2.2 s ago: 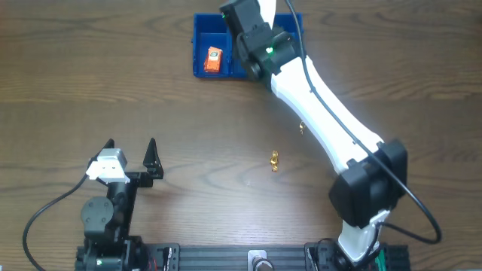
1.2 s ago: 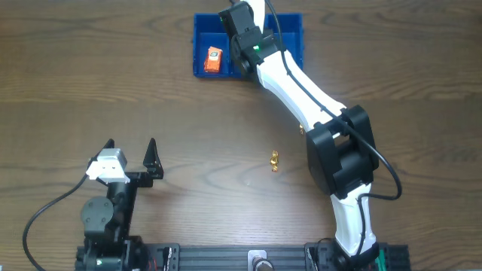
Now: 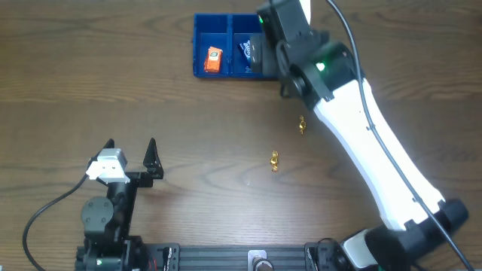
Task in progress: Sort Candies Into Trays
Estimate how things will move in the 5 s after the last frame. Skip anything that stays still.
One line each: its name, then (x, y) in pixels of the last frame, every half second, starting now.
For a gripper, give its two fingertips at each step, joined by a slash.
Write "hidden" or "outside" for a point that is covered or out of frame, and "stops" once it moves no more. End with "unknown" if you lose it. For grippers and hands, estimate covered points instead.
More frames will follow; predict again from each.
robot's right gripper: (261, 46)/(306, 45) (266, 147)/(302, 145) (261, 161)/(294, 159) (260, 166)/(290, 164) (262, 165)/(285, 164) (266, 165)/(282, 164) (271, 162)/(280, 162) (273, 161)/(278, 161) (274, 69)/(280, 70) (287, 37)/(292, 38) (270, 36)/(305, 38)

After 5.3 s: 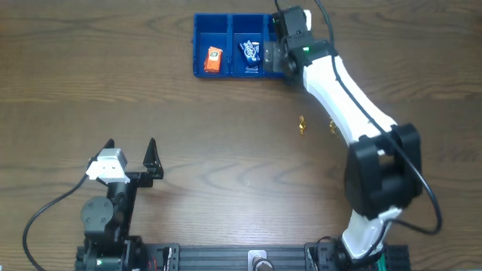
robot's right gripper: (277, 56)/(312, 56) (287, 103)/(323, 103) (289, 119)/(321, 121) (290, 120)/(317, 121) (292, 122)/(315, 122) (294, 123)/(313, 124) (297, 124)/(310, 124) (300, 124)/(307, 124) (292, 122)/(298, 122) (281, 23)/(287, 23) (276, 47)/(282, 47)

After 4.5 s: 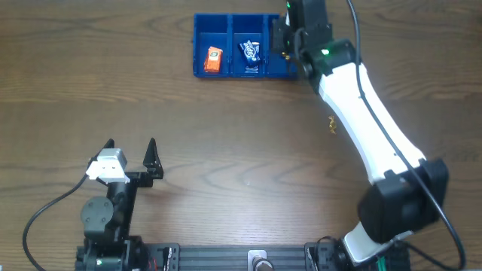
robot's right gripper: (281, 23)/(287, 23) (276, 47)/(282, 47) (267, 50)/(299, 48) (313, 61)/(355, 62) (319, 125)/(354, 126) (316, 123)/(347, 123) (317, 124)/(346, 125) (320, 123)/(346, 125) (323, 123)/(344, 125) (324, 125)/(341, 126) (329, 125)/(337, 126)

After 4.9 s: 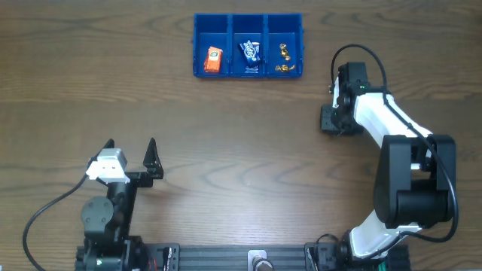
robot's right gripper: (328, 125)/(337, 126) (330, 125)/(336, 126) (300, 112)/(305, 112) (272, 16)/(279, 15) (277, 29)/(282, 29) (268, 32)/(293, 31) (272, 43)/(308, 40) (350, 68)/(400, 73) (351, 134)/(394, 140) (335, 135)/(375, 135) (333, 137)/(372, 137)

